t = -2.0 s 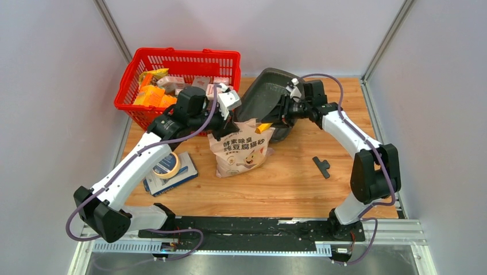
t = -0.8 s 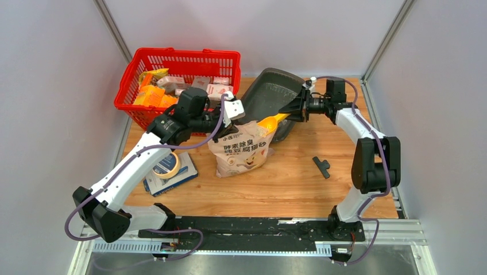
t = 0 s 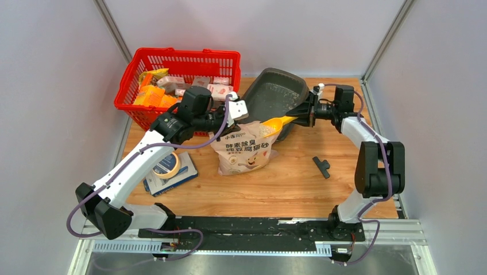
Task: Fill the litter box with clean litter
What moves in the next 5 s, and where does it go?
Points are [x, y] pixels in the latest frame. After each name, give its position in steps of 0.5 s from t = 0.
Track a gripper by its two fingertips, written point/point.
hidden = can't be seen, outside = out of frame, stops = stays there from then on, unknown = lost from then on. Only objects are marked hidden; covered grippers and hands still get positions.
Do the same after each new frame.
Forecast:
yellow plastic scoop: [279, 123] [280, 122] [280, 120] [281, 118] [283, 114] [288, 103] [293, 90] [294, 83] [287, 86] [295, 79] [282, 94]
robot's left gripper: [239, 128]/[239, 128] [240, 127]/[240, 127] [240, 127]/[240, 127] [239, 125]/[239, 125] [239, 122]/[239, 122] [240, 121]/[240, 121] [241, 118]/[241, 118] [241, 118]/[241, 118] [238, 122]/[238, 122] [237, 128]/[237, 128] [238, 129]/[238, 129]
robot's right gripper: [287, 114]/[287, 118] [290, 109]/[291, 113] [292, 109]/[293, 112] [295, 106]/[296, 110] [299, 102]/[299, 106] [303, 91]/[303, 95] [311, 81]/[311, 84] [313, 71]/[314, 74] [298, 75]/[301, 78] [303, 70]/[307, 70] [297, 79]/[300, 76]

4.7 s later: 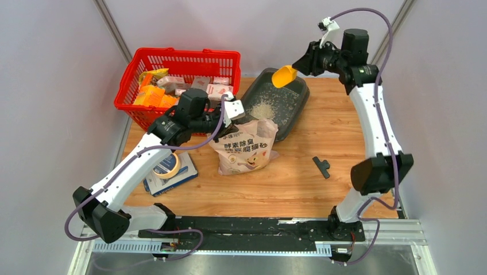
yellow plastic scoop: [286, 75] [279, 110] [271, 121] [265, 131] [263, 135] [263, 130] [266, 122] [273, 117] [278, 113] [287, 102] [295, 86]
robot's right gripper: [296, 65]/[299, 64] [287, 100]/[290, 97] [268, 116]/[270, 113] [262, 125]/[267, 123] [261, 127]/[266, 126] [259, 124]/[262, 125] [269, 110]/[271, 113] [284, 104]/[284, 107] [294, 100]/[294, 103] [301, 90]/[301, 93] [310, 75]/[311, 78]

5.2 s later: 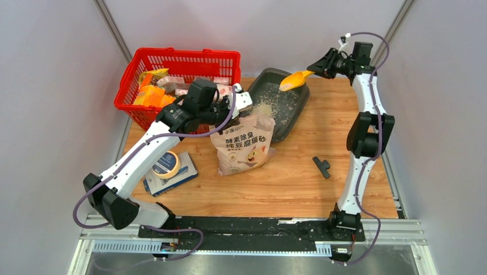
yellow plastic scoop: [297, 79] [293, 87] [286, 77] [273, 113] [266, 125] [262, 136] [257, 134] [258, 130] [267, 126] [271, 124] [274, 120]
robot's right gripper: [308, 69]/[310, 71] [296, 78]/[300, 77] [294, 68]/[298, 66] [279, 100]/[281, 98] [263, 117]/[267, 114] [260, 130]/[265, 128] [255, 127]/[259, 126] [255, 123]/[258, 123] [272, 115]/[273, 117] [278, 111]/[279, 114] [287, 100]/[288, 103]

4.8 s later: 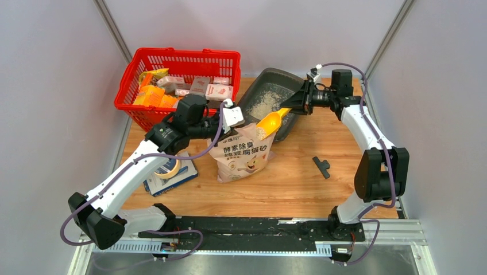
yellow plastic scoop: [272, 122] [277, 118] [287, 103] [299, 81] [299, 79] [281, 93] [268, 107] [264, 120] [259, 133] [261, 132] [267, 125]
robot's right gripper: [282, 105]/[283, 108] [289, 101]/[290, 104] [302, 81]/[303, 84] [311, 69]/[313, 71] [305, 63]/[309, 63] [289, 64]/[292, 62] [268, 108]/[270, 105] [258, 121]/[262, 118] [255, 132]/[258, 130] [261, 122]/[263, 123] [275, 111]/[276, 113]

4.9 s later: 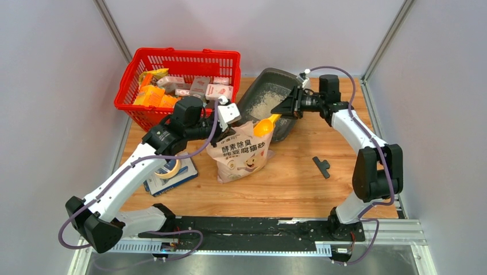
yellow plastic scoop: [266, 125] [274, 120] [280, 114] [285, 106] [291, 93] [294, 81] [299, 81] [287, 80] [273, 98] [268, 123] [261, 134]
robot's right gripper: [272, 111]/[273, 113] [284, 107]/[285, 110] [289, 103]/[289, 105] [297, 92]/[298, 95] [308, 78]/[309, 81] [306, 67]/[308, 69] [307, 75]/[309, 76] [294, 63]/[298, 62] [277, 93]/[280, 91] [264, 119]/[268, 117] [258, 130]/[263, 129]

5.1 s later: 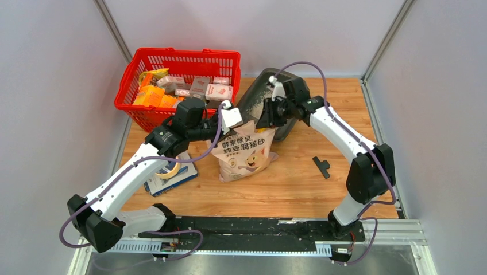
yellow plastic scoop: [260, 133] [266, 120] [273, 116] [280, 110] [289, 91] [295, 87] [305, 125] [313, 147] stops
robot's right gripper: [258, 127]/[262, 126] [272, 105]/[275, 108] [285, 98]/[287, 102] [291, 97]/[291, 101] [302, 76]/[302, 79] [300, 73]/[303, 75] [320, 98]/[324, 99] [320, 138]/[322, 141] [326, 132]/[328, 135] [321, 133]/[328, 141] [316, 122]/[331, 122]

